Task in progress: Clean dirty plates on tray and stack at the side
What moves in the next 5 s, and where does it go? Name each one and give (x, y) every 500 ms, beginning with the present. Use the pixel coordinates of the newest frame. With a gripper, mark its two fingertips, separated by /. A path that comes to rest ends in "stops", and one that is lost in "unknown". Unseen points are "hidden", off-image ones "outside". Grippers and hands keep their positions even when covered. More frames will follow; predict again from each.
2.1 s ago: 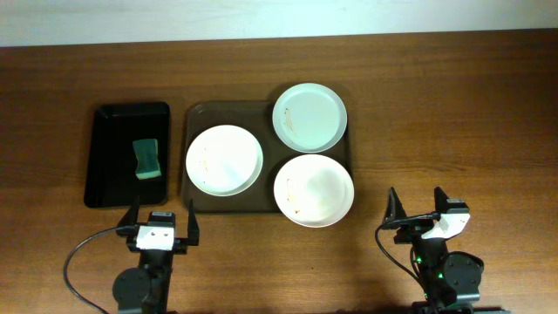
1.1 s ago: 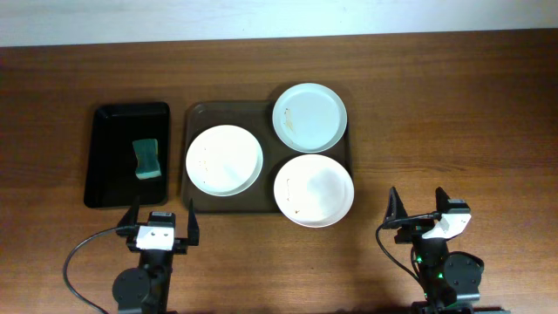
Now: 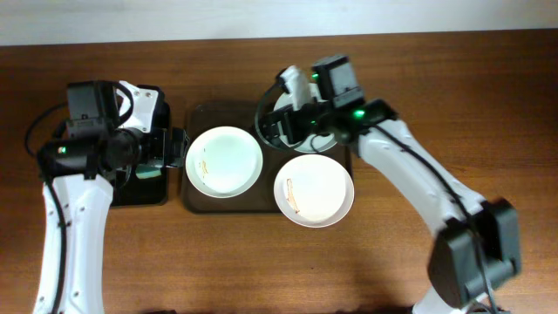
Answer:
green sponge: (146, 159) (146, 159) (146, 159) (146, 159) (135, 144) (154, 144) (208, 162) (220, 166) (199, 165) (218, 157) (193, 154)
robot's left gripper: (140, 139)/(185, 145) (116, 146)/(154, 138) (120, 153)/(154, 144) (134, 157)/(155, 151) (150, 158)/(151, 158) (144, 130)/(144, 130) (208, 158)/(208, 158) (225, 159)/(225, 159) (198, 163)/(198, 163) (234, 150)/(234, 150) (194, 149)/(194, 149)
robot's right gripper: (258, 130)/(286, 116) (248, 145)/(267, 142) (257, 155)/(257, 155) (256, 155)/(257, 155) (256, 155)/(257, 155) (253, 157)/(253, 157) (260, 158)/(261, 158) (262, 158)/(262, 158) (261, 158)/(261, 158) (265, 155)/(265, 155) (261, 158)/(261, 158)

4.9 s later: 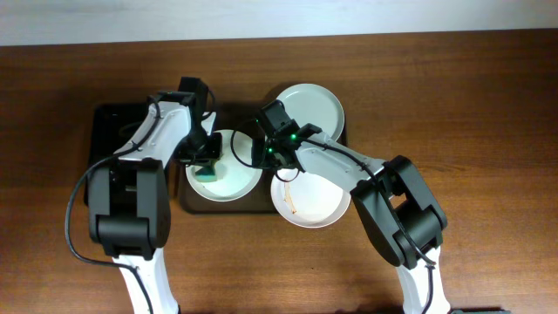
green sponge: (207, 165) (156, 123) (160, 122) (160, 121) (175, 117) (183, 120) stops
white plate: (224, 166) (243, 147) (250, 112) (250, 121) (404, 85) (431, 151) (425, 147) stops
pale pink plate: (310, 191) (310, 191) (310, 191) (310, 191) (310, 191) (310, 191) (310, 191) (305, 193) (286, 193) (247, 175) (240, 173)
robot's left gripper: (208, 163)/(208, 163) (160, 121)/(160, 121) (162, 120)/(162, 120) (162, 119)/(162, 119) (175, 116)/(175, 116) (185, 117)/(185, 117) stops
robot's right gripper: (260, 159)/(260, 159) (277, 140)/(277, 140) (276, 106)/(276, 106) (275, 121)/(275, 120) (439, 100)/(439, 100) (459, 176)/(459, 176) (392, 149)/(409, 161) (339, 197)/(349, 200) (325, 201)/(325, 201) (282, 175)/(282, 175) (273, 162)/(288, 159)

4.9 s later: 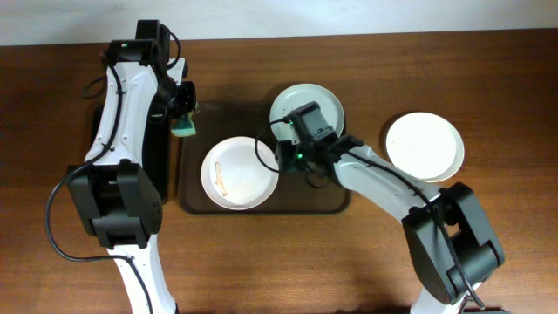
green sponge: (183, 119) (183, 117) (183, 122) (207, 140) (227, 160) (227, 175) (227, 176) (228, 169) (229, 161) (218, 162) (206, 163)
pale pink plate: (240, 173) (240, 173) (236, 168) (235, 164) (235, 163) (235, 167) (234, 167) (232, 164) (231, 160) (228, 165) (226, 169)
robot's left gripper: (185, 116)/(185, 116) (185, 115)/(185, 115) (185, 114)/(185, 114) (224, 147)/(224, 147) (214, 148)/(214, 148) (223, 169)/(223, 169) (219, 172)/(219, 172) (222, 130)/(222, 130) (235, 160)/(235, 160) (199, 170)/(199, 170) (215, 152)/(215, 152)
robot's right gripper: (276, 157)/(291, 156) (271, 170)/(283, 169) (270, 170)/(270, 170) (272, 170)/(272, 170) (272, 168)/(272, 168) (271, 169)/(271, 169) (270, 169)/(270, 169) (273, 164)/(273, 164) (266, 169)/(266, 169) (260, 173)/(260, 173) (263, 169)/(263, 170)

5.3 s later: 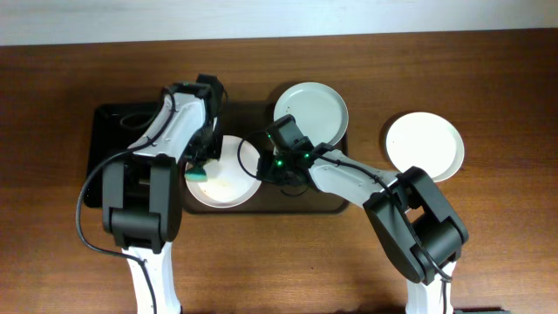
green sponge: (200, 164) (202, 143) (199, 140) (199, 140) (199, 139) stops
pale pink plate: (224, 172) (251, 161) (294, 144) (297, 141) (300, 138) (301, 151) (383, 143) (420, 140) stops
pale blue plate: (310, 117) (310, 117) (310, 117) (310, 117) (310, 117) (310, 117) (310, 117) (310, 117) (302, 126) (270, 150) (235, 170)
robot's left gripper: (198, 164)/(198, 164) (206, 143)/(206, 143) (199, 138)/(199, 138) (200, 137)/(200, 137) stops
robot's right gripper: (261, 172)/(261, 172) (265, 169)/(265, 169) (337, 144)/(337, 144) (330, 137)/(330, 137) (317, 137)/(318, 137) (310, 154)/(310, 154) (461, 136)/(461, 137) (437, 155)/(456, 167) (339, 133)/(346, 136) (285, 177)/(297, 179) (249, 154)/(264, 141)

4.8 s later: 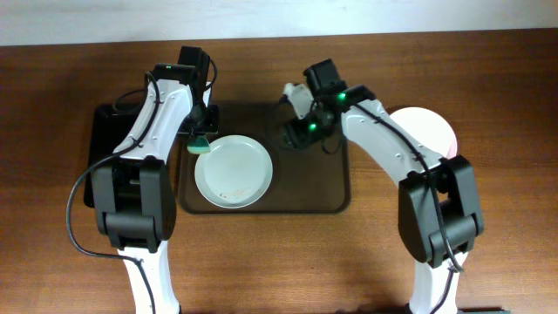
green sponge: (200, 135) (200, 135) (200, 134) (201, 133) (207, 132) (229, 131) (235, 137) (236, 144) (243, 149) (240, 133) (242, 120)
pale blue plate: (234, 171) (237, 169) (249, 161) (251, 159) (254, 153) (259, 144) (258, 142) (253, 150) stops
robot's left gripper: (200, 133)/(200, 133) (200, 133)/(200, 133) (200, 132)/(200, 132) (201, 130)/(201, 130) (213, 129)/(213, 129) (233, 128)/(233, 128) (241, 134)/(241, 134) (243, 133)/(243, 133) (229, 140)/(229, 140) (239, 128)/(239, 128) (244, 116)/(244, 116)
robot's right gripper: (283, 140)/(300, 131) (271, 157)/(271, 157) (266, 130)/(284, 114) (266, 135)/(273, 131) (290, 157)/(290, 157) (293, 147)/(296, 148) (293, 146)/(293, 146) (289, 147)/(289, 147) stops

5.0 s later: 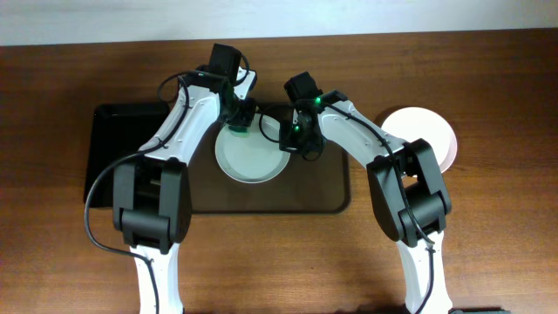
green sponge: (242, 120) (226, 150) (231, 137) (217, 117) (215, 119) (210, 118) (210, 118) (210, 118) (201, 119) (156, 127) (133, 166)
pale blue plate: (252, 148) (252, 157) (255, 142) (263, 140) (296, 125) (302, 118) (305, 127) (351, 127) (412, 141) stops
robot's left gripper: (244, 116)/(244, 116) (225, 153)/(225, 153) (245, 134)/(245, 134) (214, 112)/(214, 112) (216, 117)/(216, 117) (211, 116)/(211, 116) (211, 116)/(211, 116) (211, 116)/(211, 116) (211, 116)/(211, 116) (169, 118)/(169, 118) (112, 161)/(150, 149)
robot's right gripper: (288, 149)/(288, 149) (287, 150)/(287, 150) (291, 147)/(291, 147) (291, 148)/(291, 148) (317, 118)/(317, 118) (321, 114)/(321, 114) (325, 133)/(325, 133) (402, 118)/(403, 118) (445, 161)/(447, 163) (345, 125)/(384, 129) (326, 132)/(364, 133)

